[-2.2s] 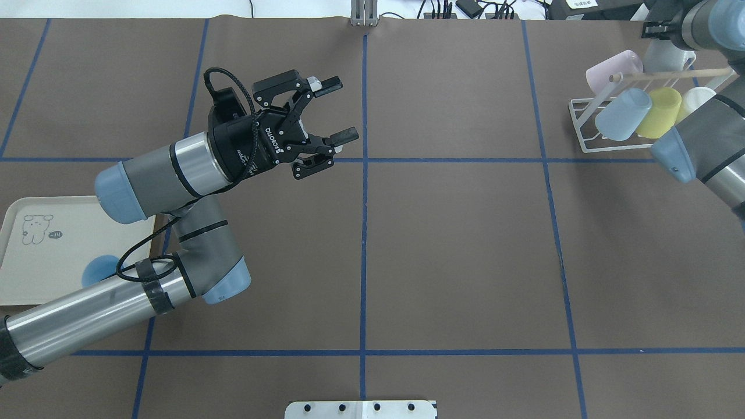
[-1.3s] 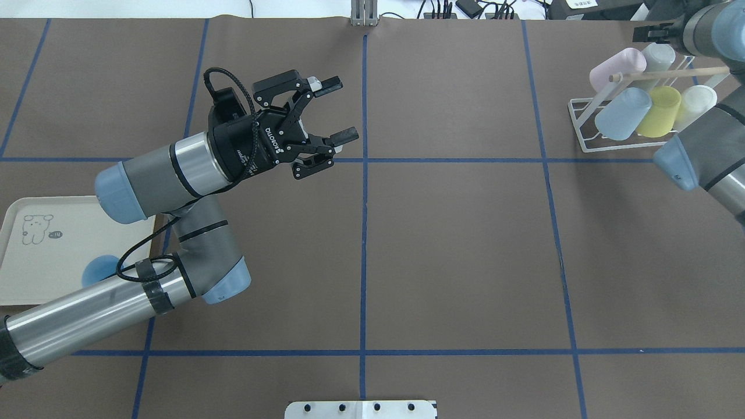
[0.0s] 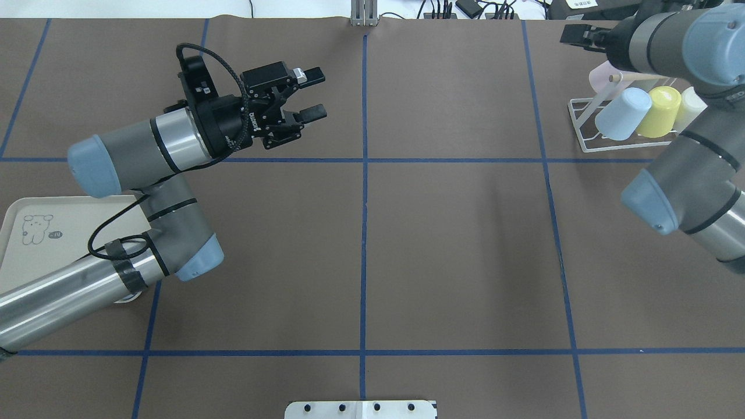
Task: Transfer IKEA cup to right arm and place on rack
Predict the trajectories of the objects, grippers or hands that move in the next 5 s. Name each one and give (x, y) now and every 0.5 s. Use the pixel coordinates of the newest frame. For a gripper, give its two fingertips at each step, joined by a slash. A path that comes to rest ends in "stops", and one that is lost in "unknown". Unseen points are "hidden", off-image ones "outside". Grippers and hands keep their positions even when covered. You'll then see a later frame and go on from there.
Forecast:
light blue cup: hidden (111, 277) (111, 277) (111, 277) (111, 277) (111, 277) (111, 277) (120, 272) (160, 247) (219, 214) (282, 180)
robot's left gripper: (296, 97)/(298, 68) (194, 82)/(207, 69) (108, 104)/(136, 106) (56, 169)/(94, 174) (56, 236)/(95, 242) (63, 255)/(99, 261) (84, 274)/(116, 278) (106, 275)/(110, 275) (131, 255)/(132, 255) (222, 213)/(223, 213) (303, 197)/(304, 196)
robot's right gripper: (536, 58)/(581, 72) (485, 97)/(530, 112) (468, 109)/(513, 124) (465, 111)/(509, 126) (463, 114)/(507, 128) (464, 115)/(509, 129) (465, 115)/(509, 130) (463, 114)/(508, 129) (462, 113)/(507, 128) stops

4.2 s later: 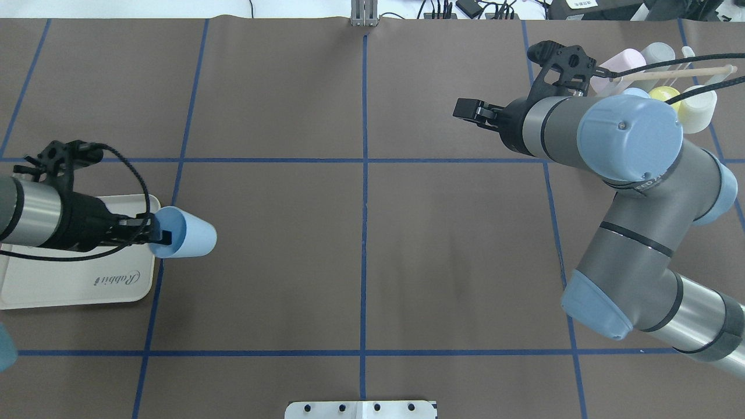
light blue cup: (183, 234) (246, 200) (309, 166) (357, 134) (342, 113) (332, 95) (321, 74) (316, 66) (318, 71) (321, 80) (330, 79)
robot's left gripper: (166, 239)/(167, 239) (257, 204)/(259, 203) (333, 183)/(334, 183) (342, 153)/(343, 152) (331, 130)/(331, 128) (326, 115)/(326, 114) (314, 94)/(314, 92) (315, 91)/(315, 89) (306, 89)/(306, 88) (323, 105)/(322, 103) (335, 104)/(334, 102)
robot's right gripper: (462, 113)/(506, 127) (460, 112)/(505, 127) (452, 106)/(495, 128) (428, 87)/(459, 127) (418, 82)/(448, 125) (409, 81)/(440, 125) (392, 73)/(423, 119) (369, 49)/(393, 108) (361, 32)/(379, 99) (357, 31)/(374, 99) (352, 36)/(371, 104)

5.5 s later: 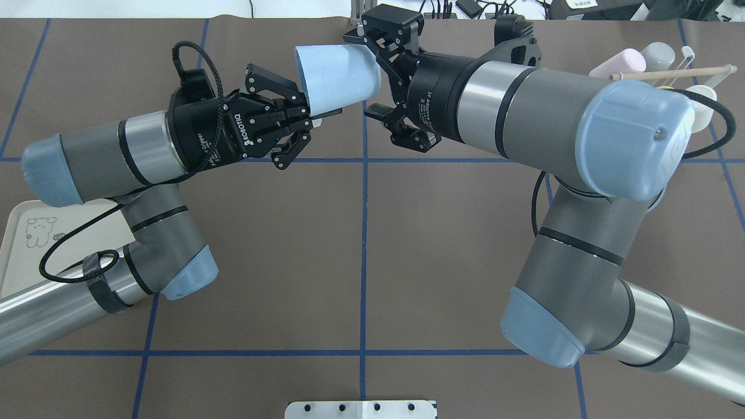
light blue cup: (338, 78) (344, 77) (346, 78) (348, 76) (400, 63) (462, 47) (562, 15) (659, 8) (698, 18) (704, 24) (702, 32)
robot's left gripper: (342, 104)/(341, 102) (347, 102)/(347, 100) (349, 106)/(347, 94) (348, 114)/(343, 87) (342, 113)/(337, 86) (337, 110)/(333, 84) (337, 112)/(333, 87) stops
robot's right gripper: (350, 39)/(369, 106) (350, 40)/(367, 104) (350, 45)/(360, 96) (351, 43)/(361, 94) (386, 31)/(398, 76) (462, 17)/(482, 50) outside outside outside (692, 1)/outside (692, 6)/(729, 4)

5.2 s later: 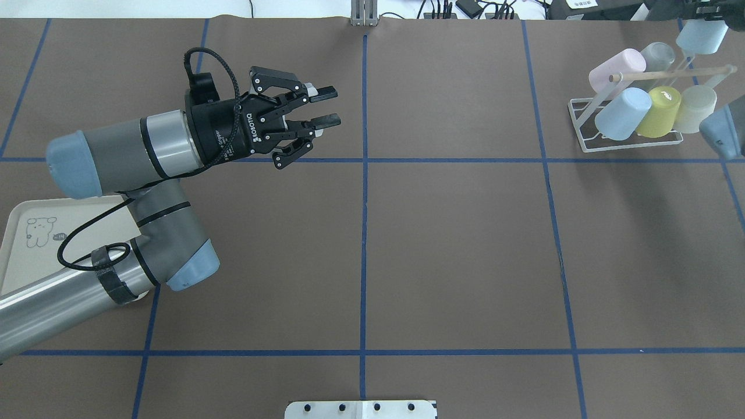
light blue cup: (701, 36) (697, 45) (693, 52) (682, 62) stops
robot's left gripper: (338, 117)/(335, 92) (339, 117)/(335, 92) (339, 117)/(336, 93) (339, 117)/(336, 92) (317, 102)/(313, 75) (197, 81)/(201, 47) (21, 65)/(43, 67) outside outside outside outside
robot's right gripper: (690, 11)/(726, 9) (683, 21)/(719, 19) (678, 30)/(716, 27) (671, 31)/(719, 27) (659, 7)/(707, 5) outside (733, 10)/outside (738, 72)/outside (712, 114)/outside outside outside

